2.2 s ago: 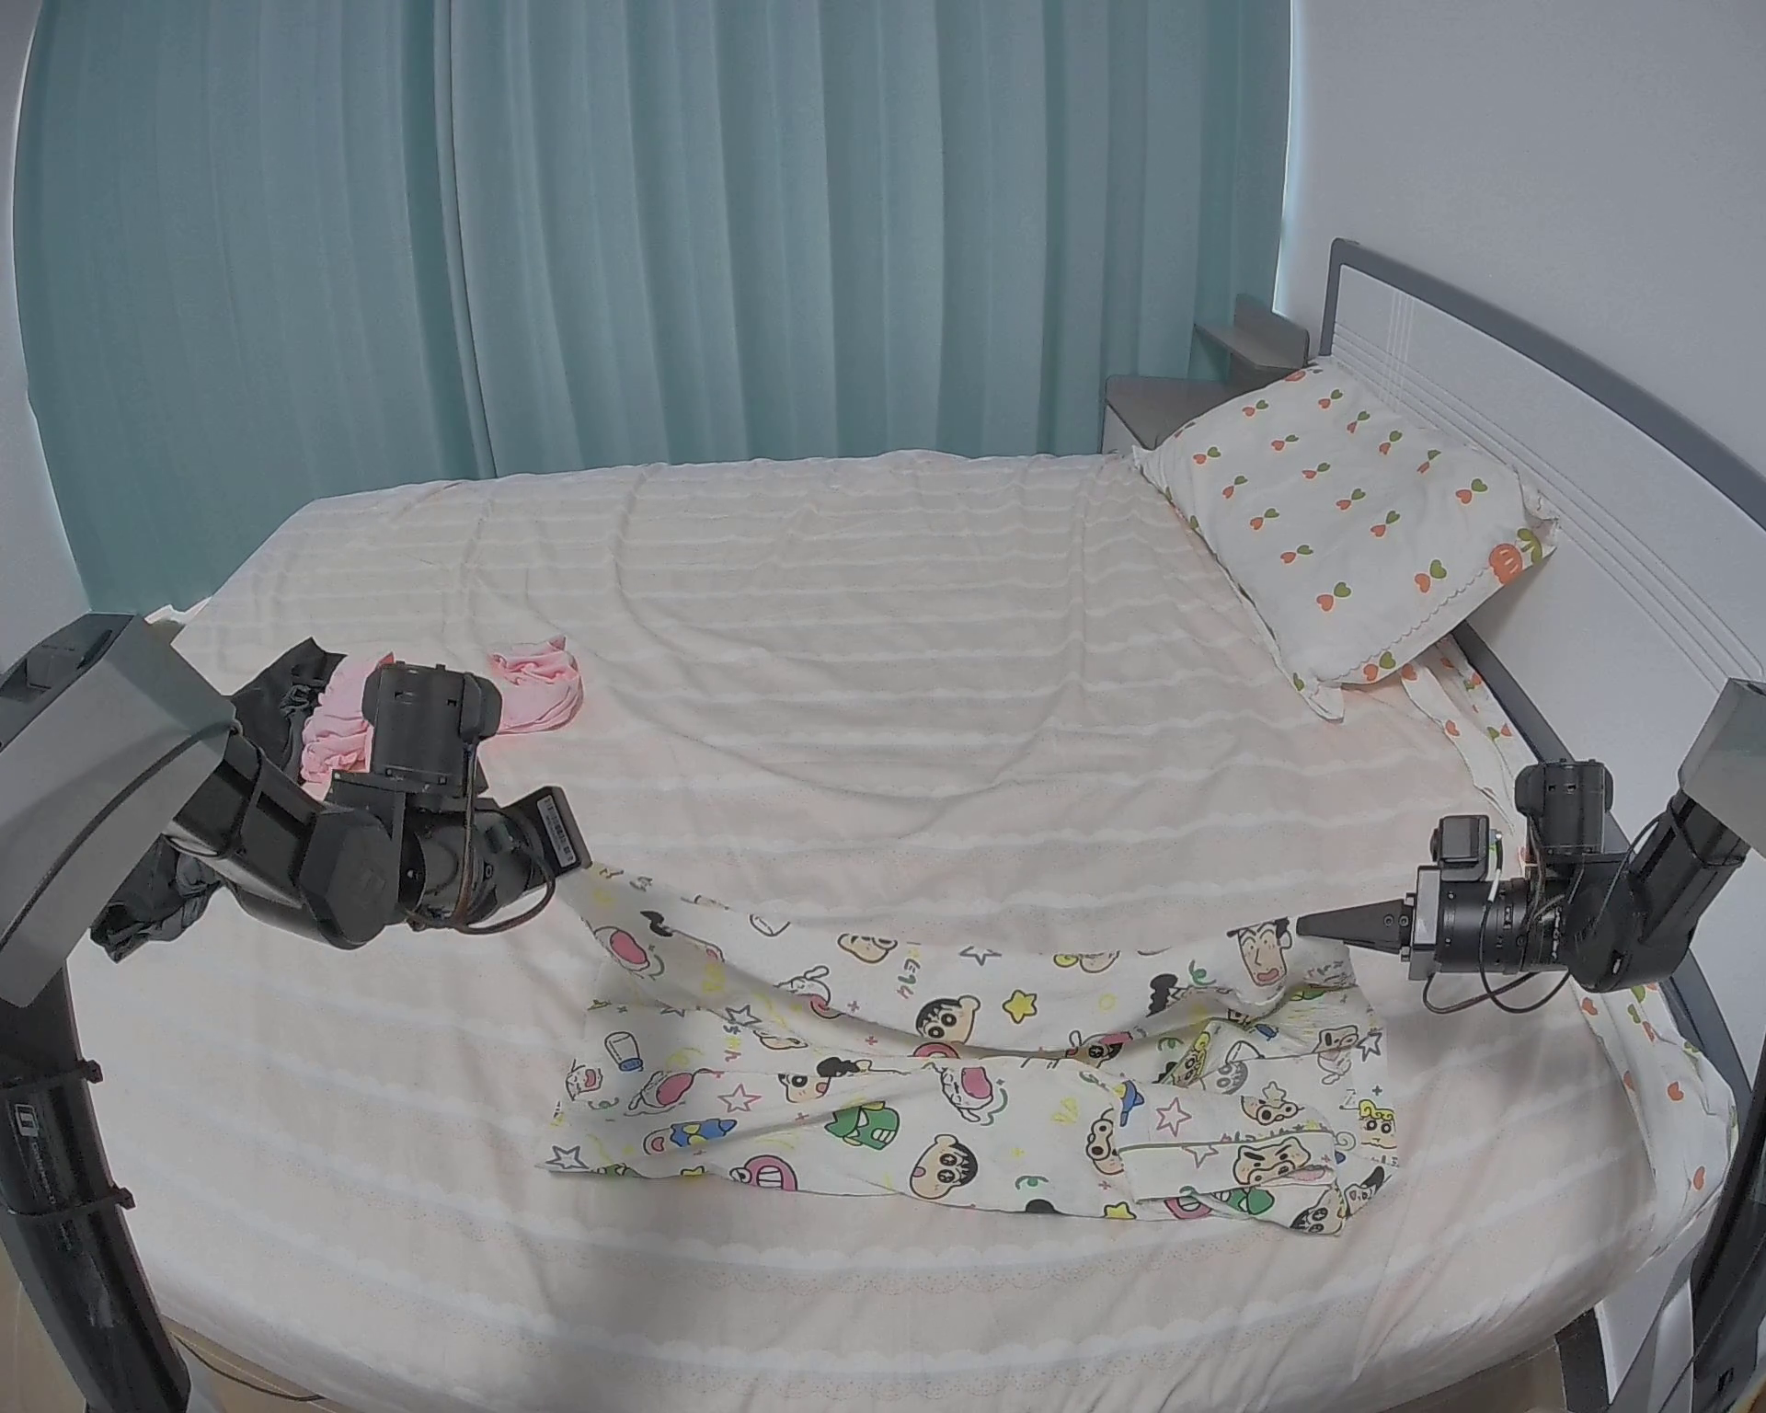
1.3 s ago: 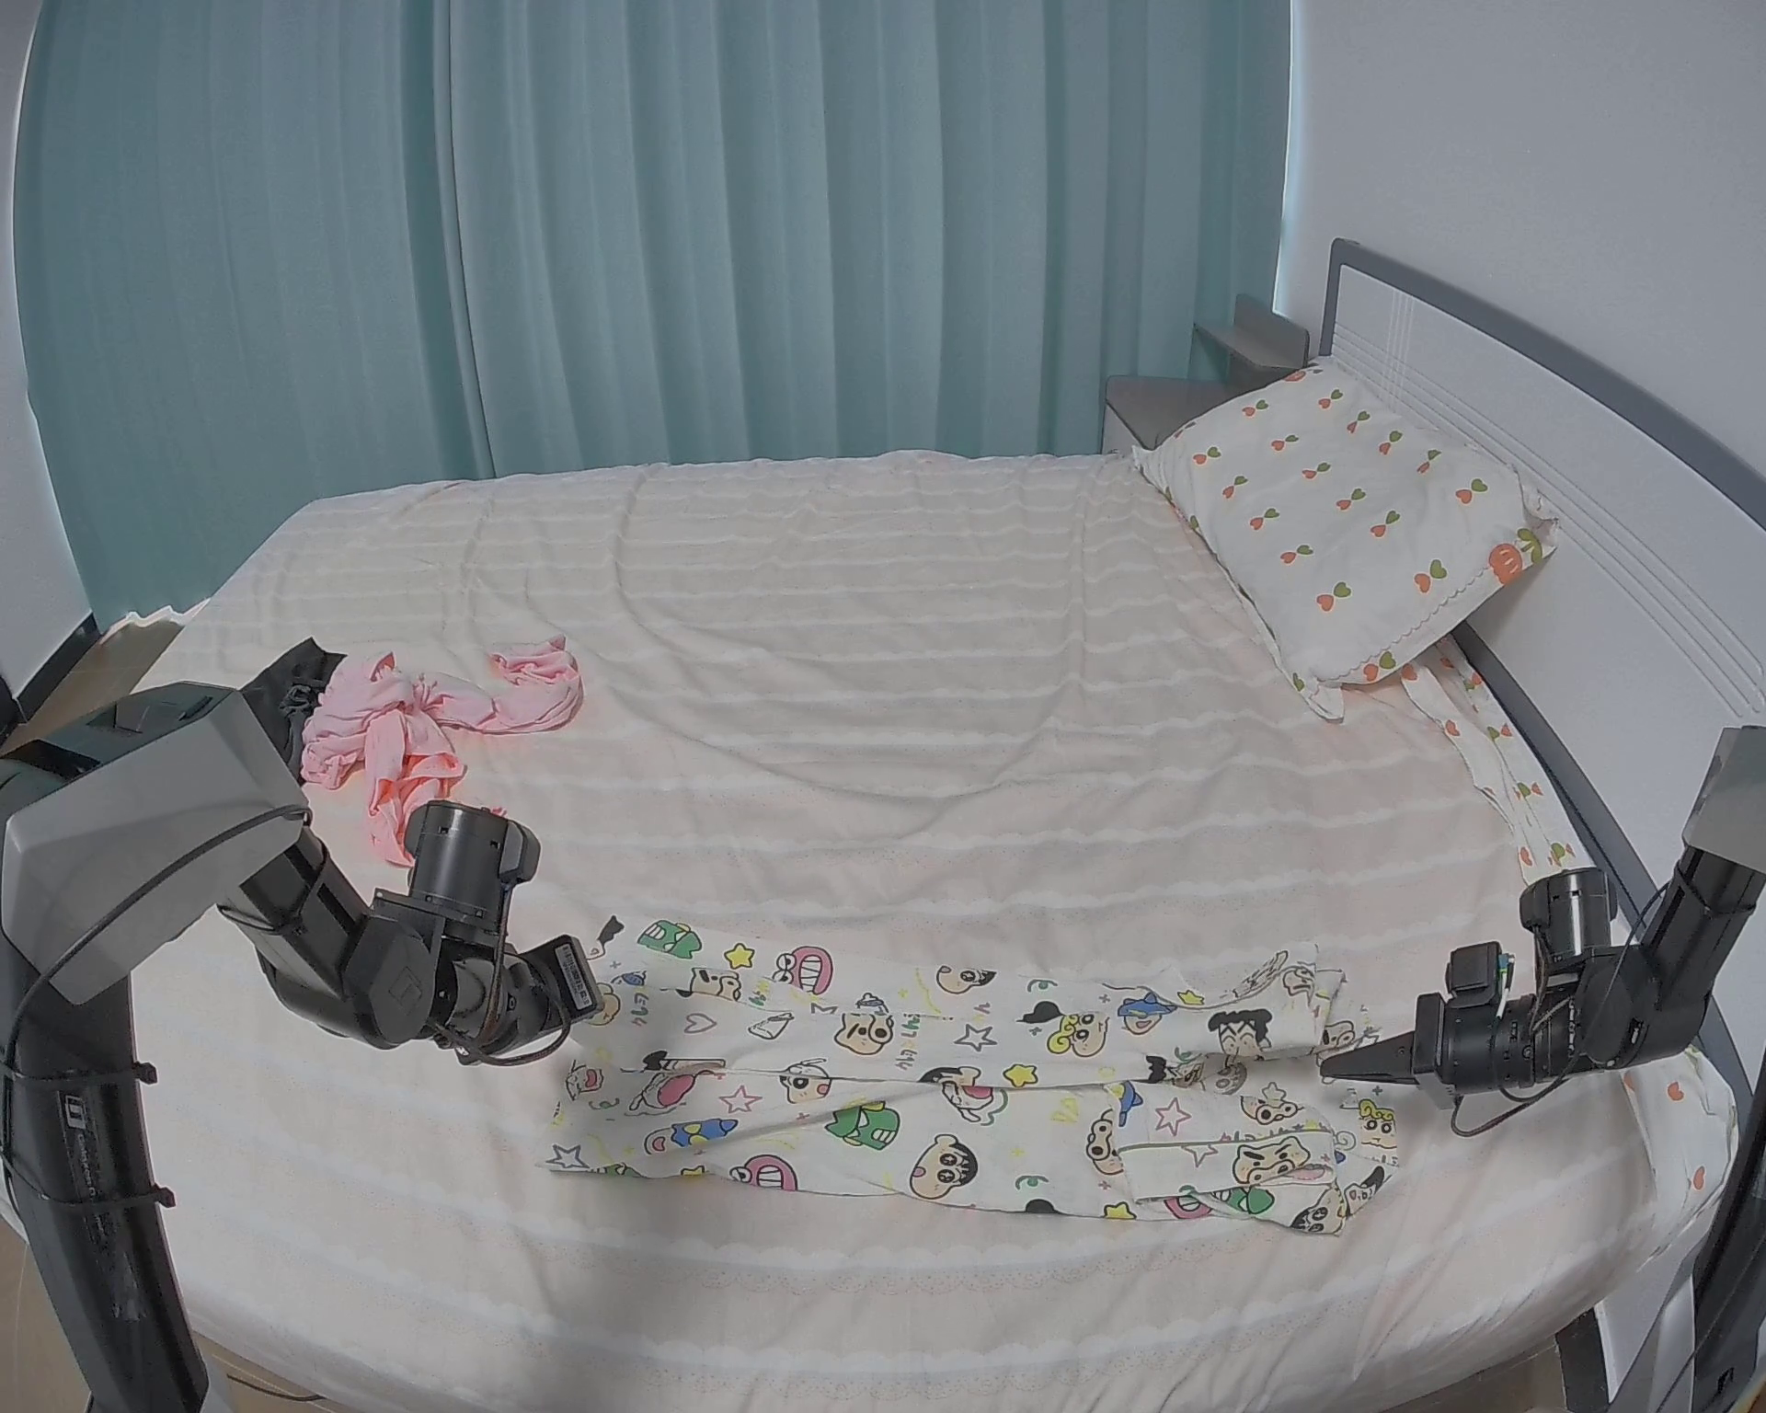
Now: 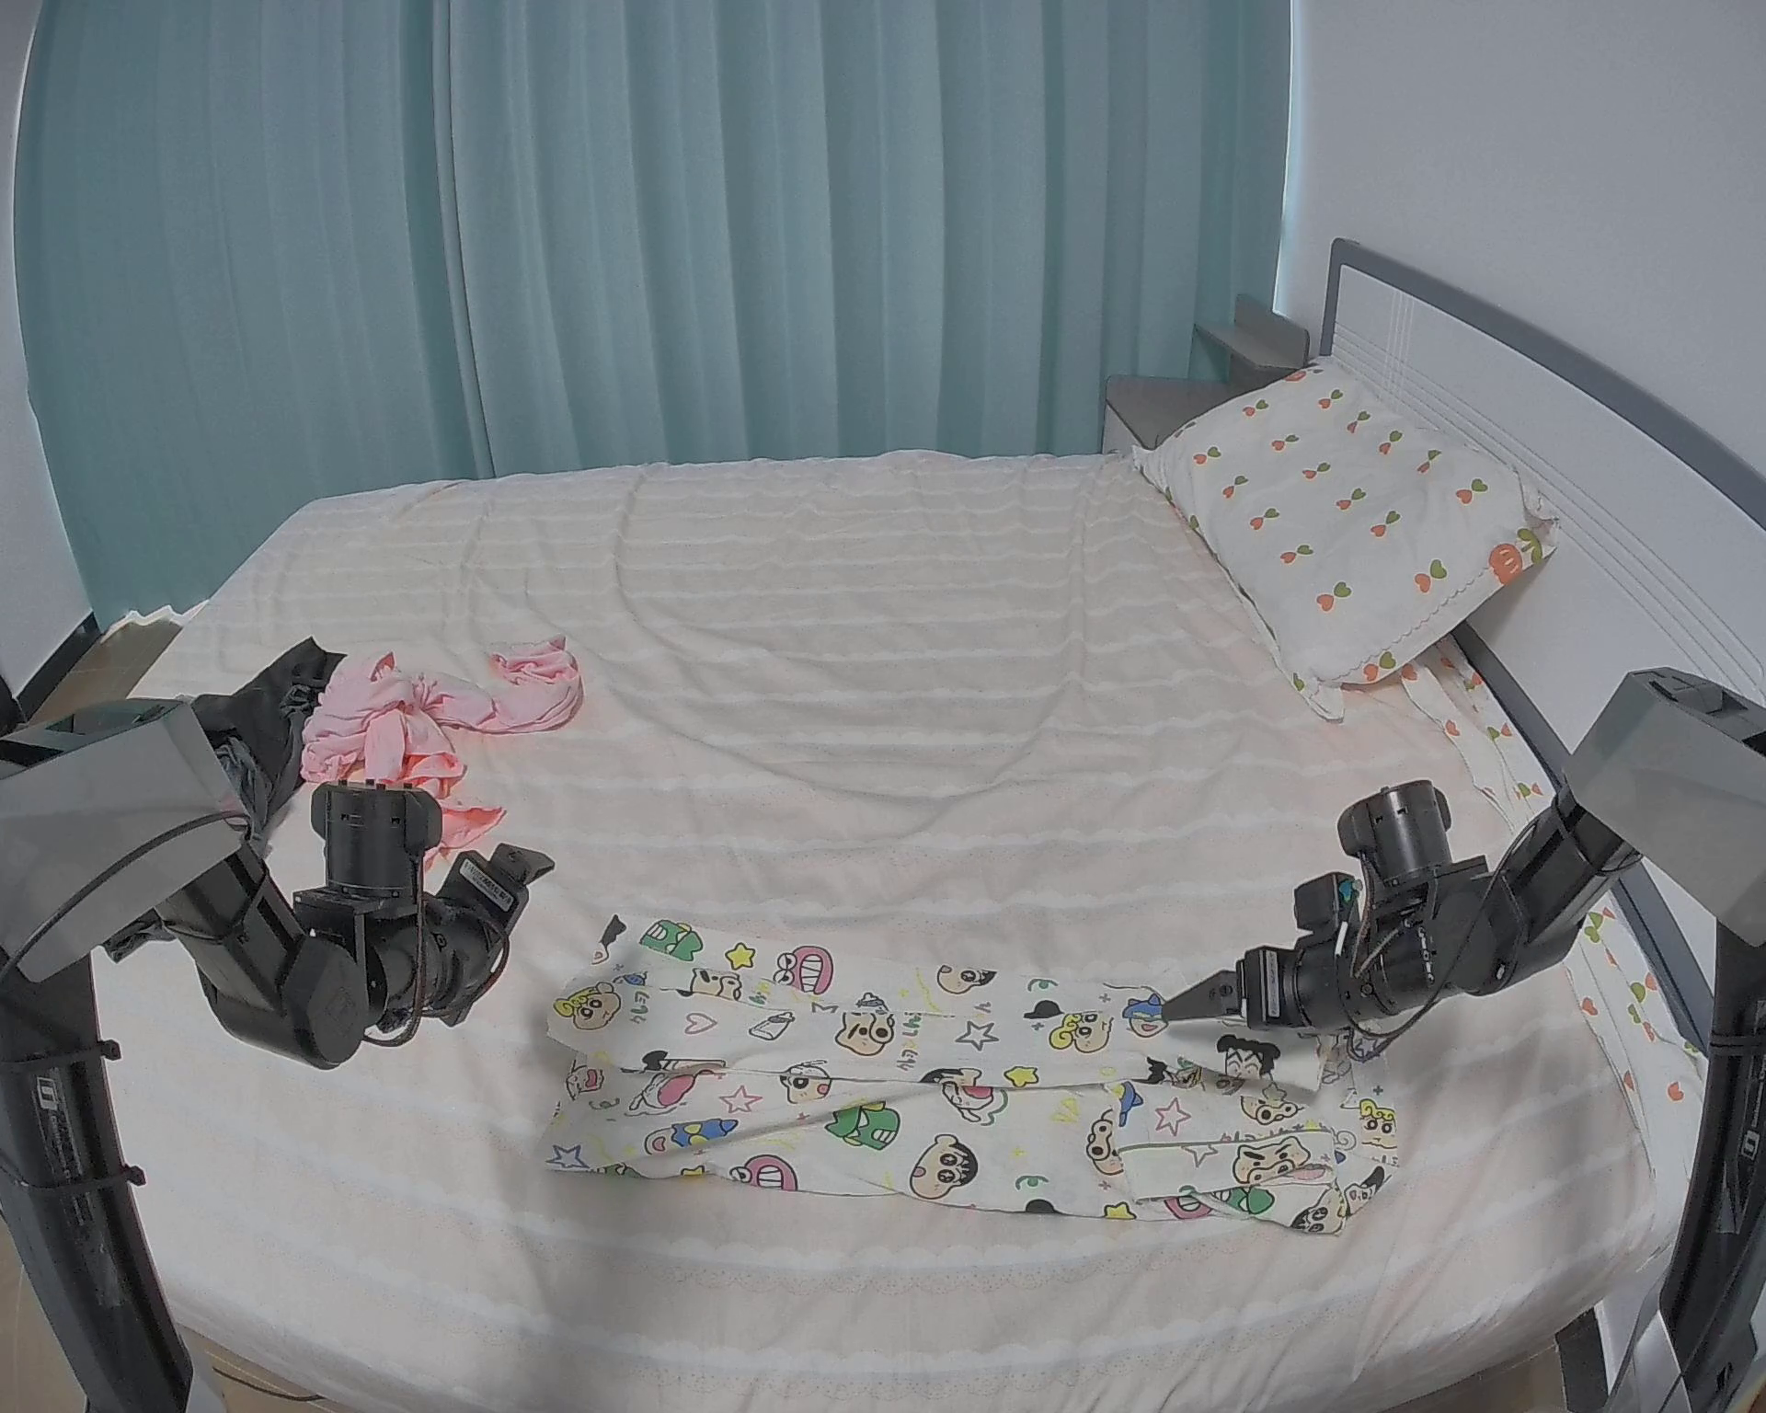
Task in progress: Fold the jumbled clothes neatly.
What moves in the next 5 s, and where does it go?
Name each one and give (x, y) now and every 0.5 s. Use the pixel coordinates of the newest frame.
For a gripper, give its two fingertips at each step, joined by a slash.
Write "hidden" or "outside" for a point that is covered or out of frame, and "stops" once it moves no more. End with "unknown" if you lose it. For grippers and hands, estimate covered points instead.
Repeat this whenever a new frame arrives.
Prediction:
robot's left gripper: (488, 977)/(544, 875) (499, 989)/(545, 882) (509, 986)/(536, 871) (494, 998)/(542, 897) (511, 1027)/(575, 939) (542, 1008)/(610, 940) (522, 993)/(594, 932) (562, 1004)/(637, 946) (598, 987)/(608, 980) (602, 906)/(607, 902) (629, 804)/(634, 800)
robot's right gripper: (1172, 1026)/(1262, 1032) (1218, 1087)/(1310, 1085) (1204, 1024)/(1299, 1034) (1196, 1046)/(1290, 1061) (1243, 1007)/(1330, 1047) (1257, 985)/(1343, 1039) (1248, 993)/(1336, 1045) stops

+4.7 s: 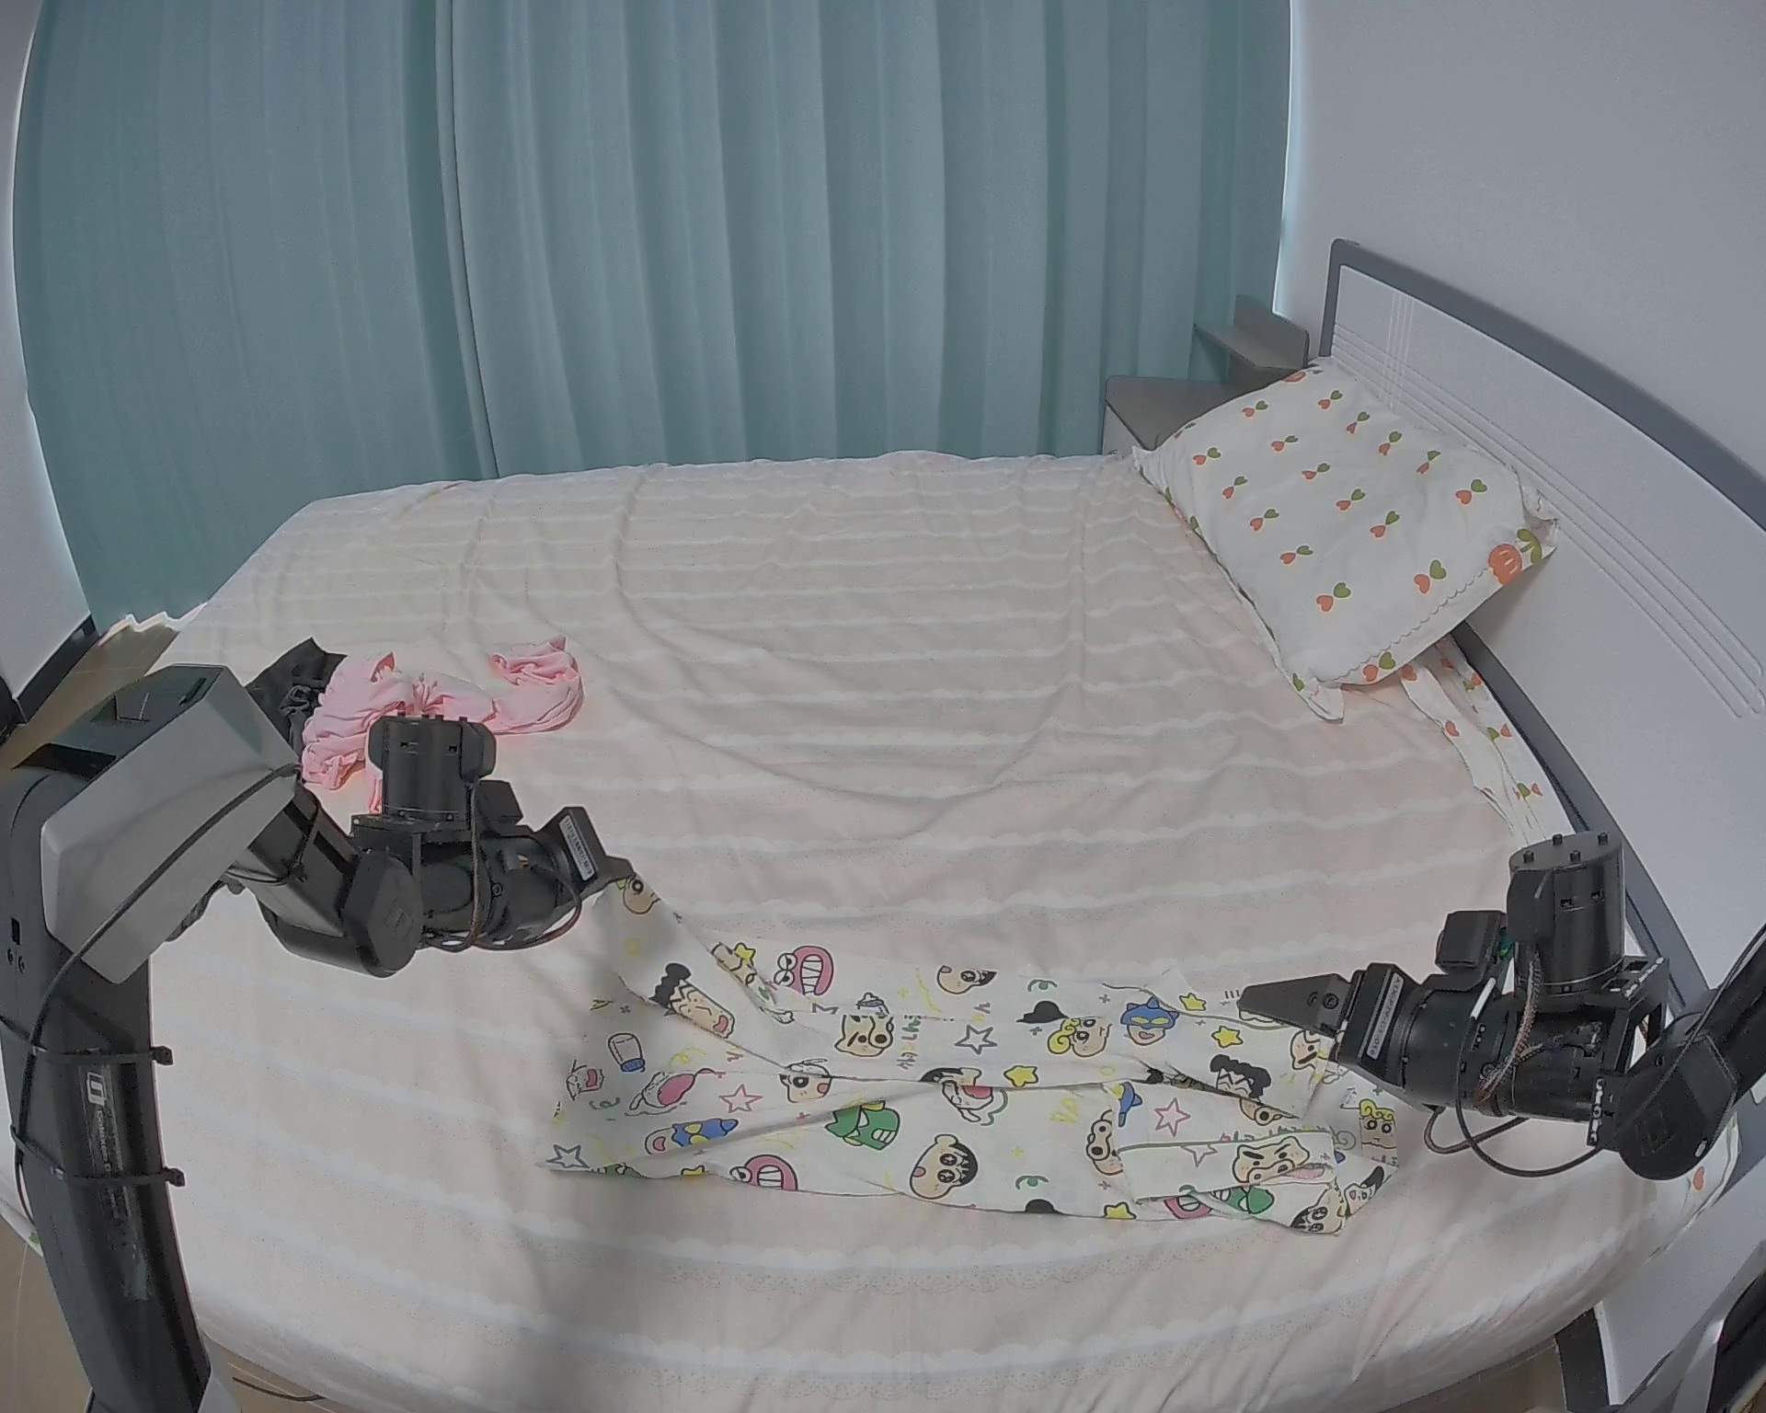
robot's left gripper: (622, 865)/(626, 862) (631, 787)/(636, 783) (621, 857)/(626, 853) (605, 911)/(684, 865) (639, 910)/(718, 871) (673, 901)/(680, 898) (644, 905)/(649, 903) (599, 946)/(604, 944) (568, 958)/(628, 937) (582, 951)/(663, 900) (629, 931)/(633, 929)
robot's right gripper: (1246, 996)/(1333, 1050) (1243, 993)/(1330, 1047) (1239, 1006)/(1326, 1058) (1234, 1020)/(1321, 1070) (1226, 1031)/(1315, 1079) (1224, 1037)/(1314, 1084) (1223, 1042)/(1313, 1089) stops

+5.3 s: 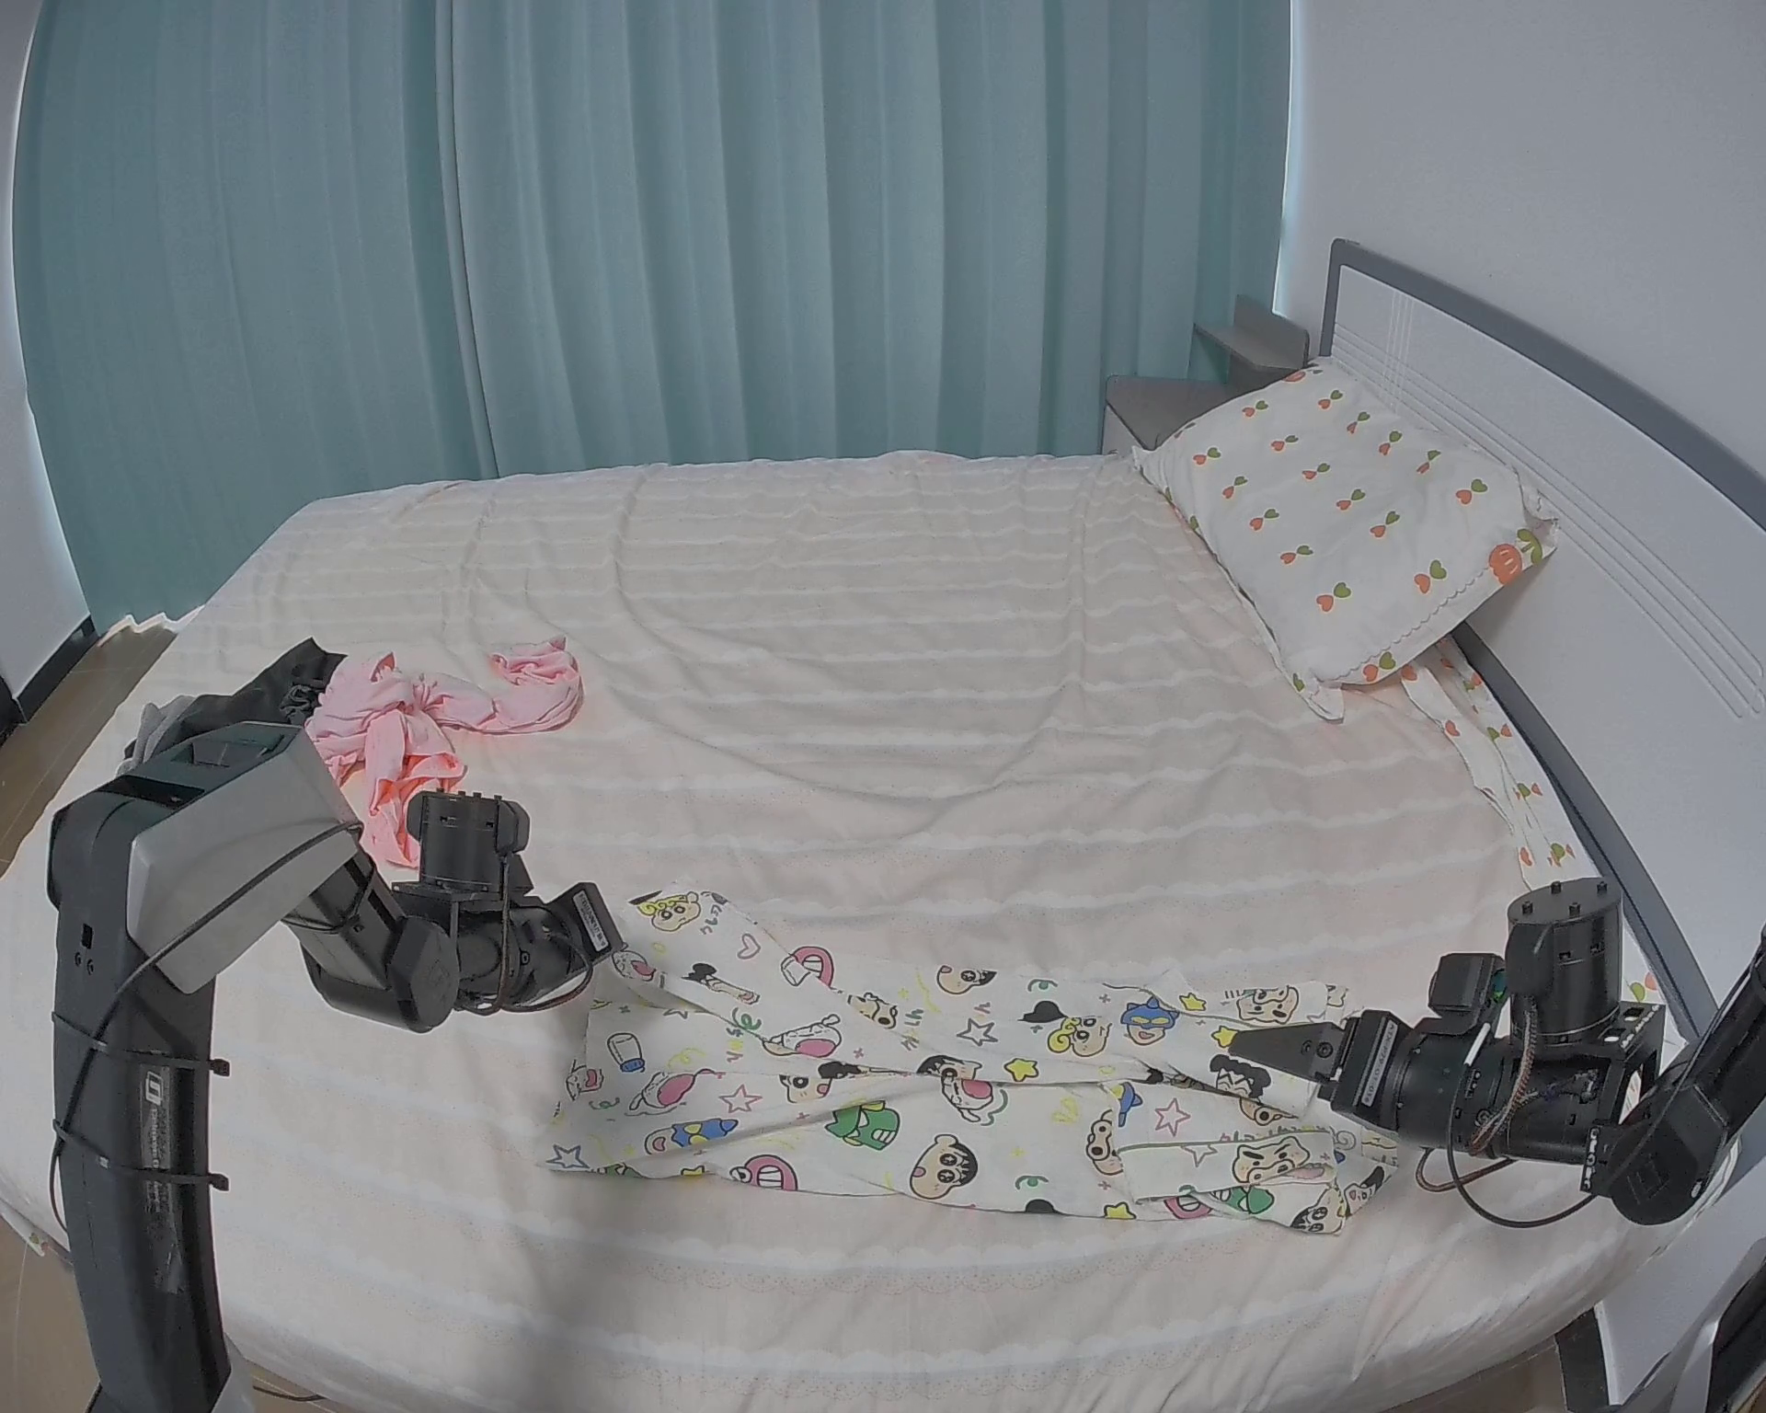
white cartoon-print garment: (963, 1079) (963, 1082) (963, 1082) (963, 1082) (963, 1082) (963, 1082) (954, 1081) (900, 1075) (768, 1064) (607, 1056) (623, 1049)
robot's left gripper: (607, 945)/(611, 943) (583, 993)/(588, 991) (566, 1038)/(593, 1024) (526, 1035)/(624, 995) (579, 1047)/(684, 1030) (595, 1054)/(674, 1043) (626, 1044)/(632, 1043) (546, 1003)/(551, 1001) (402, 967)/(406, 964) (217, 907)/(219, 904) (370, 838)/(374, 834)
robot's right gripper: (1237, 1042)/(1323, 1088) (1239, 1039)/(1324, 1085) (1239, 1043)/(1325, 1088) (1270, 1040)/(1350, 1086) (1278, 1041)/(1357, 1088) (1289, 1015)/(1360, 1068) (1341, 979)/(1390, 1050) (1382, 938)/(1417, 1018) (1392, 928)/(1424, 1010) (1399, 920)/(1429, 1002) (1407, 912)/(1435, 995)

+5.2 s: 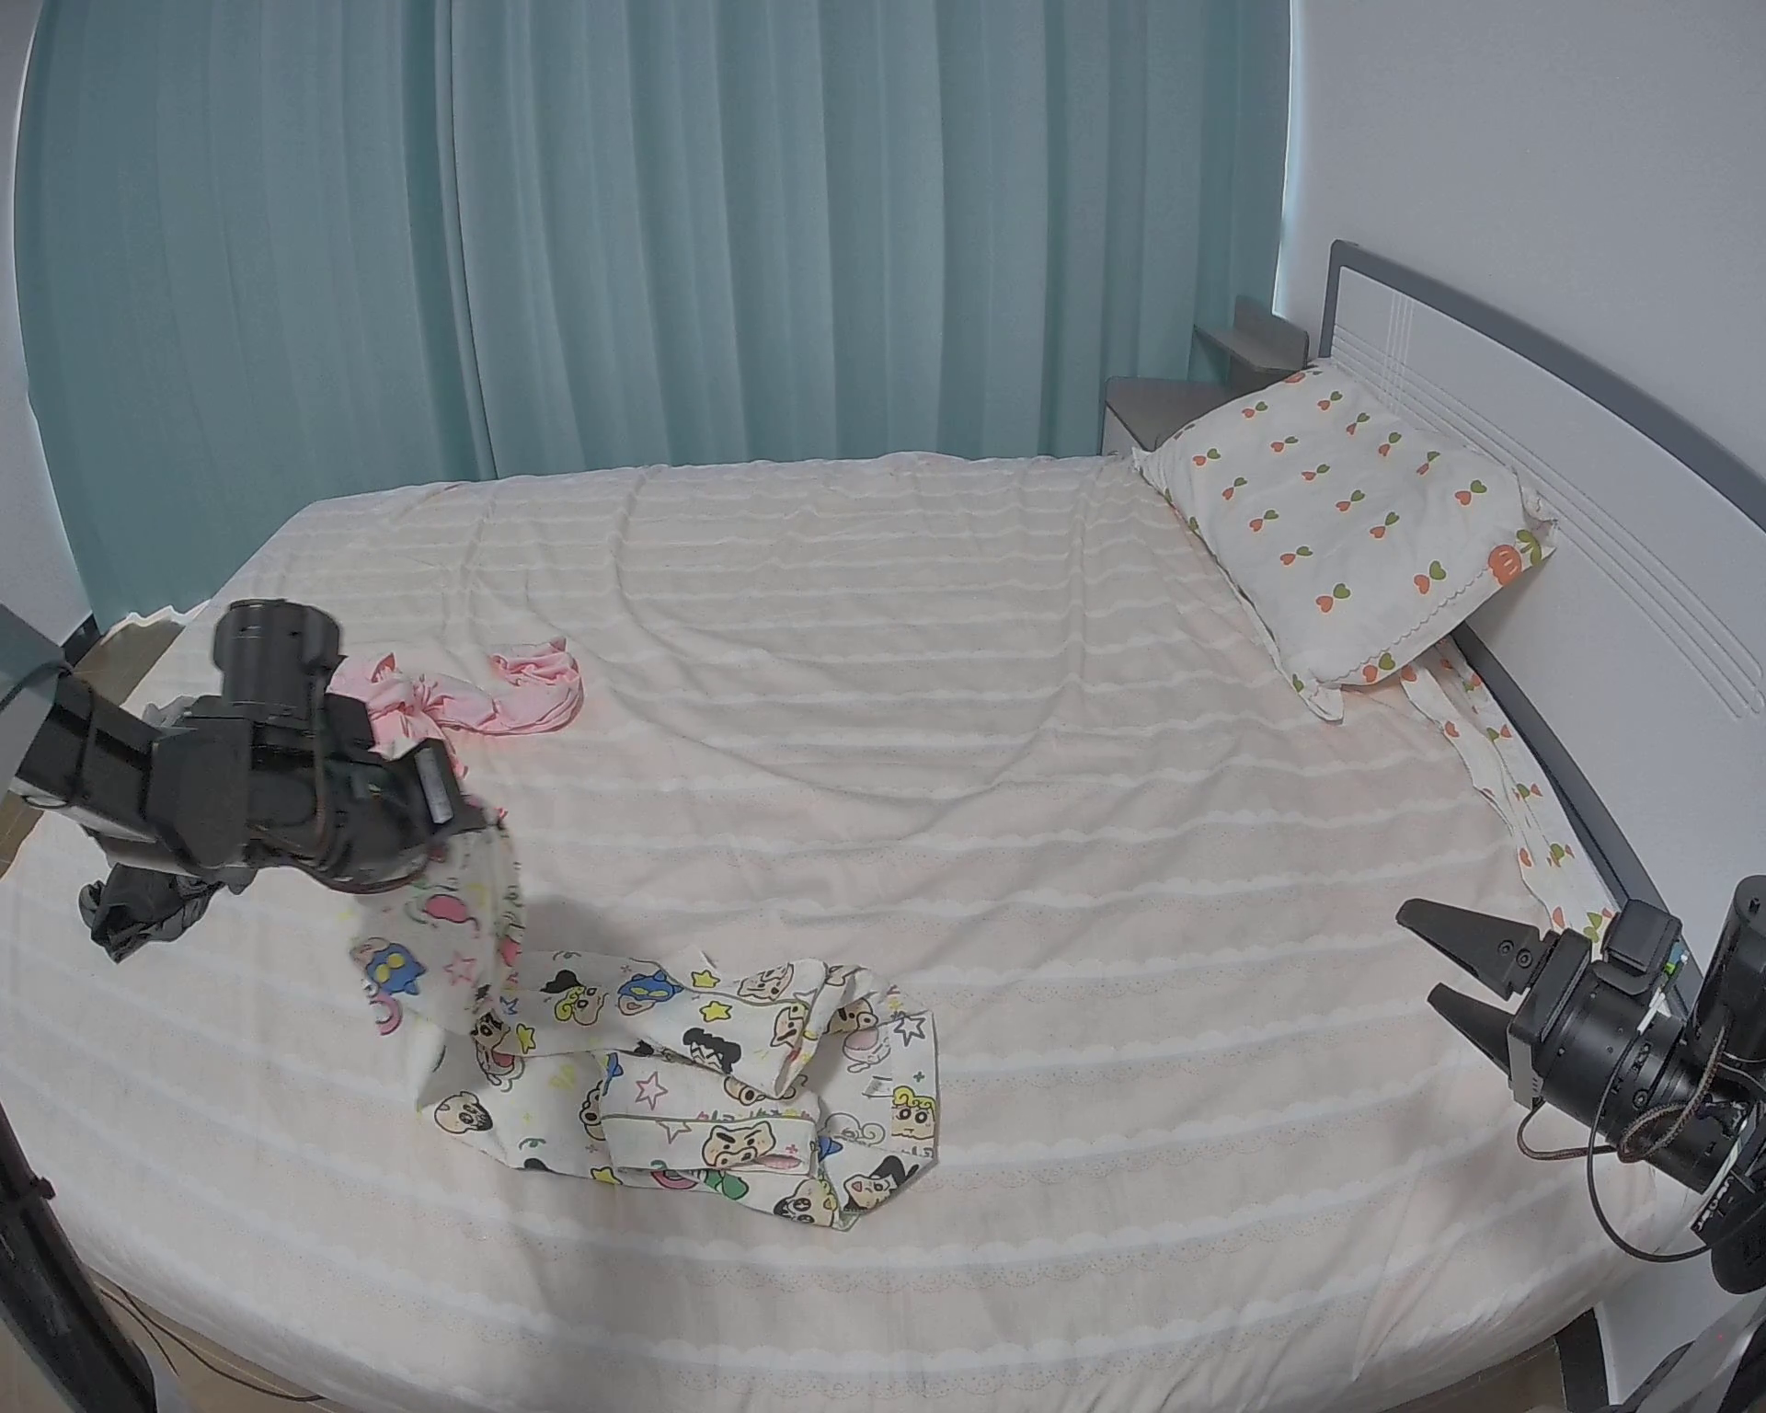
white cartoon-print garment: (629, 1046) (714, 1064) (748, 1076) (751, 1060) (751, 1035) (795, 1035) (911, 1033) (965, 1049) (978, 1076) (991, 1104) (993, 1109)
robot's left gripper: (519, 831)/(525, 828) (791, 928)/(823, 921) (724, 932)/(857, 878) (624, 990)/(724, 887) (638, 986)/(703, 861) (613, 991)/(670, 863) (596, 978)/(647, 851) (600, 972)/(646, 849) (611, 1000)/(660, 882) (617, 1014)/(668, 899) (617, 1018)/(669, 903)
robot's right gripper: (1408, 911)/(1436, 993) (1411, 909)/(1437, 992) (1410, 910)/(1437, 992) (1412, 917)/(1440, 999) (1379, 969)/(1412, 1041) (1268, 953)/(1326, 1018) (1119, 866)/(1199, 933) (1009, 918)/(1104, 973) (920, 981)/(1027, 1025) (957, 938)/(1062, 983) (1072, 878)/(1165, 931)

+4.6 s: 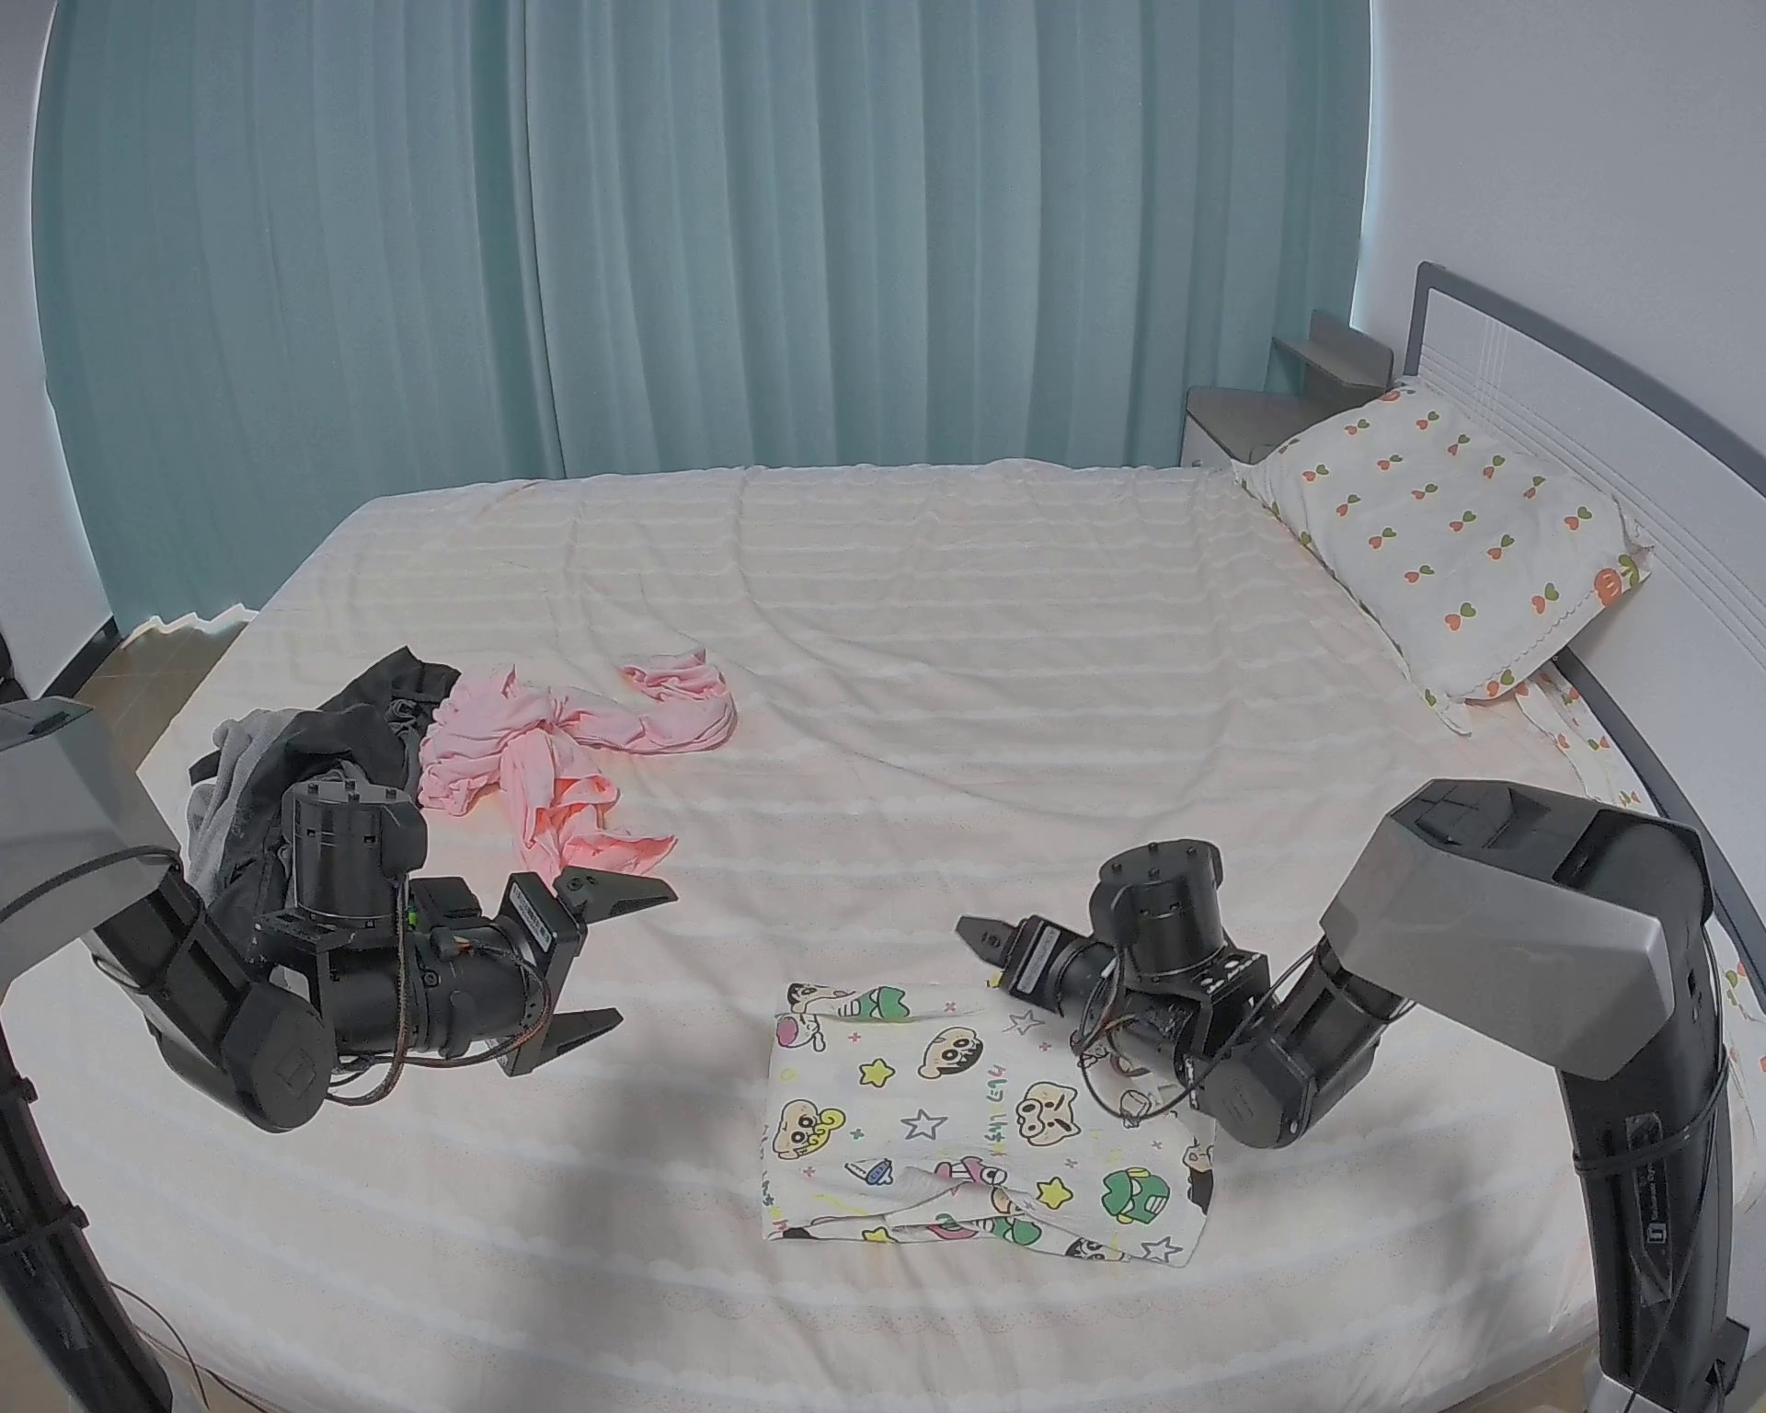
robot's left gripper: (617, 1016)/(668, 900) (618, 1020)/(669, 905) (621, 1024)/(672, 909) (626, 1028)/(679, 913) (627, 1030)/(680, 916) (628, 1031)/(681, 917) (659, 1059)/(745, 983) (694, 1079)/(787, 1013) (688, 1117)/(803, 1120) (762, 1122)/(874, 1134) (808, 1137)/(820, 1138)
robot's right gripper: (985, 911)/(1087, 958) (1090, 881)/(1181, 934) (1132, 992)/(1229, 1021) (1125, 1091)/(1222, 1101) (1183, 1131)/(1188, 1131) (1242, 1127)/(1246, 1127) (1202, 1101)/(1276, 1108) (1181, 1092)/(1266, 1106) (1171, 1098)/(1257, 1110) stops

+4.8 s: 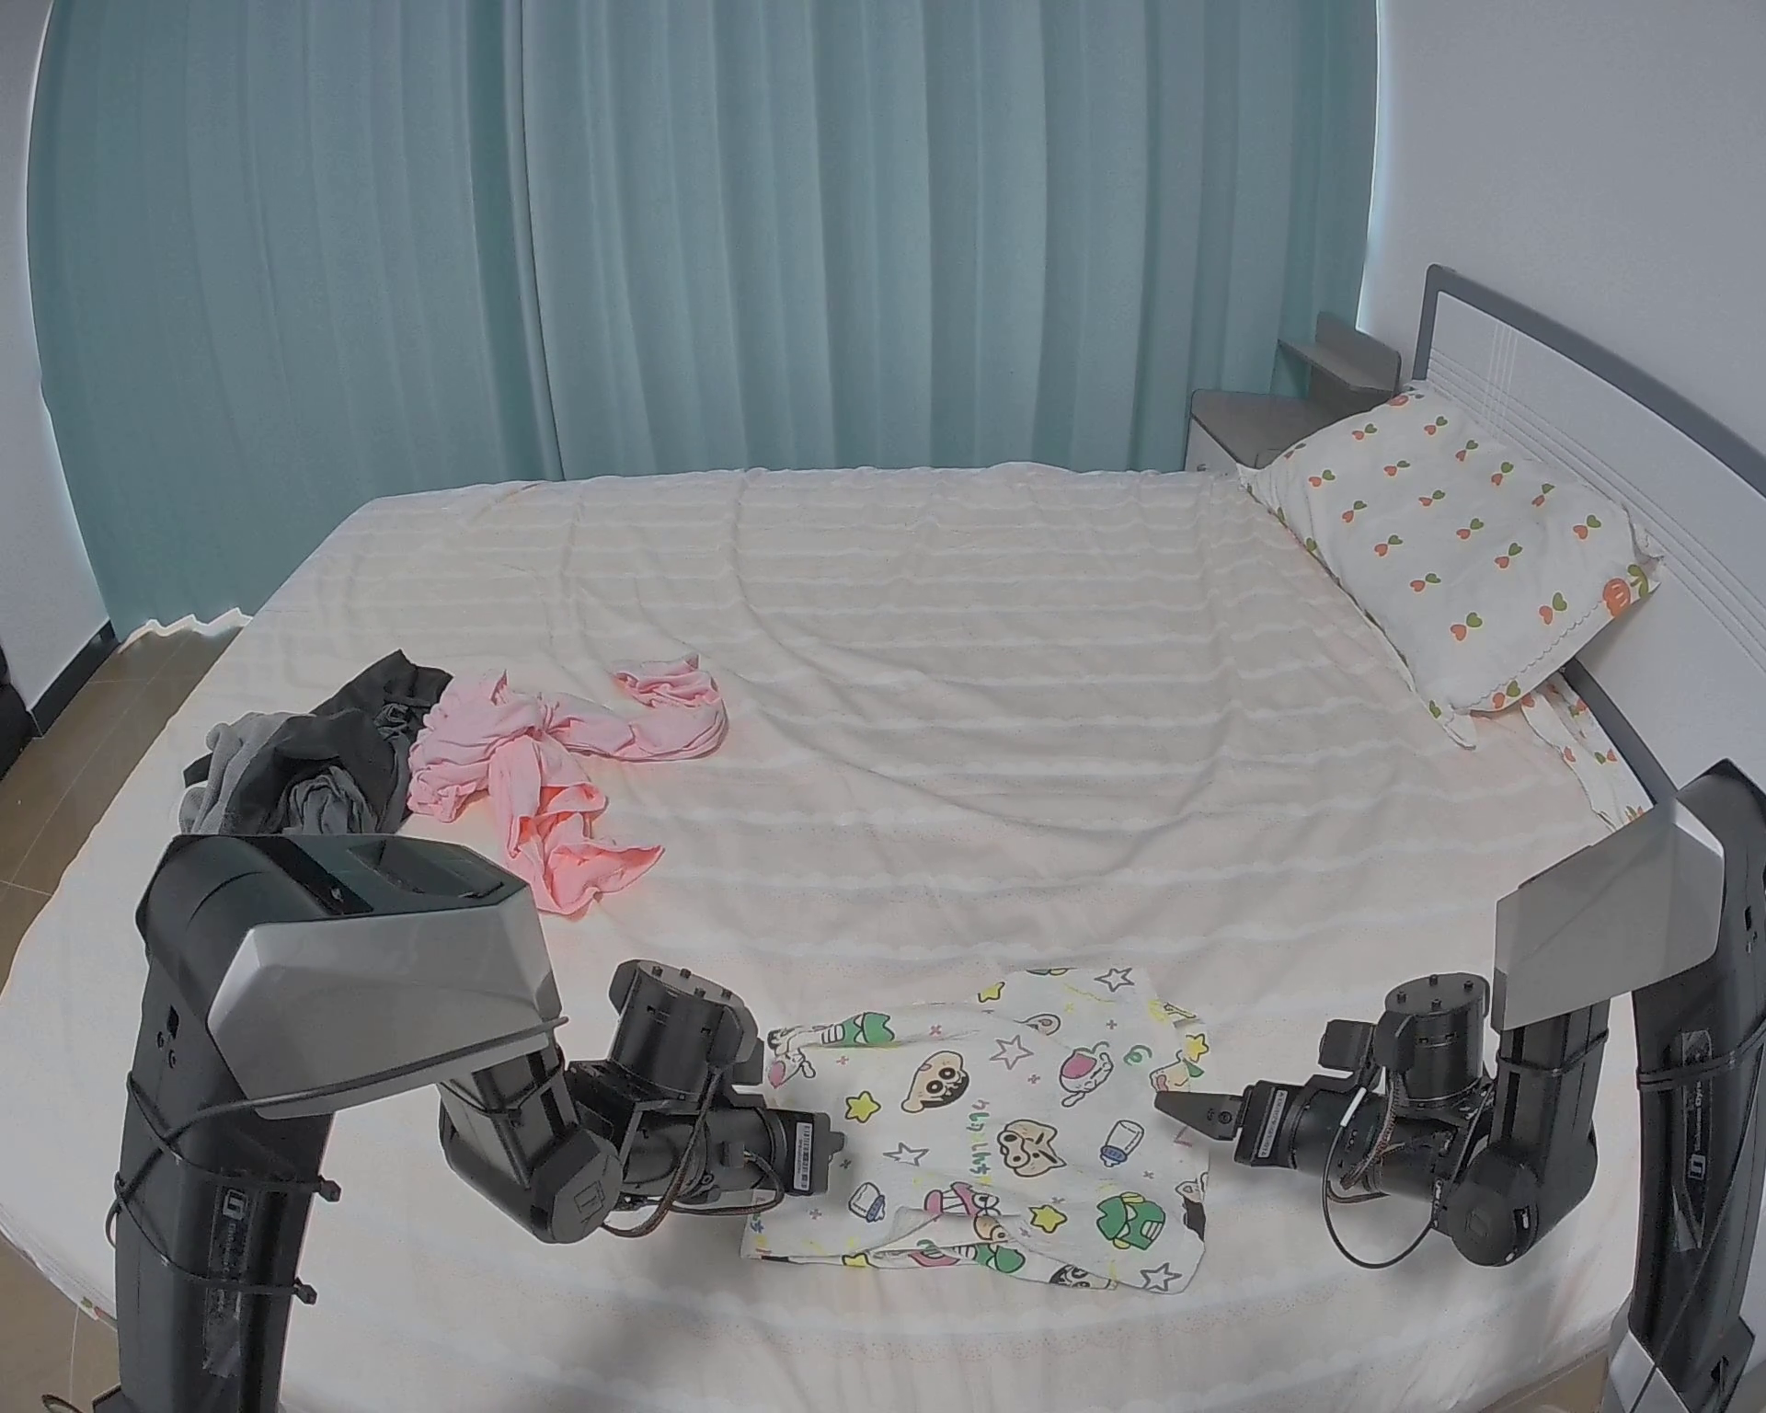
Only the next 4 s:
white cartoon-print garment: (980, 1132) (958, 1126) (825, 1115) (729, 1097) (634, 1079) (560, 1055) (571, 1015) stops
robot's left gripper: (816, 1140)/(828, 1141) (767, 1115)/(779, 1115) (616, 1085)/(626, 1082) (429, 1039)/(437, 1034) (349, 1074)/(409, 1017) (353, 1106)/(411, 1037) (354, 1105)/(407, 1035) (306, 1037)/(353, 971) (261, 1052)/(300, 1010)
robot's right gripper: (1163, 1095)/(1249, 1105) (1181, 1095)/(1267, 1106) (1201, 1088)/(1288, 1099) (1212, 1078)/(1300, 1091) (1225, 1086)/(1311, 1103) (1249, 1102)/(1335, 1118) (1257, 1074)/(1344, 1097) (1354, 1001)/(1447, 1017) (1531, 1081)/(1620, 1062)

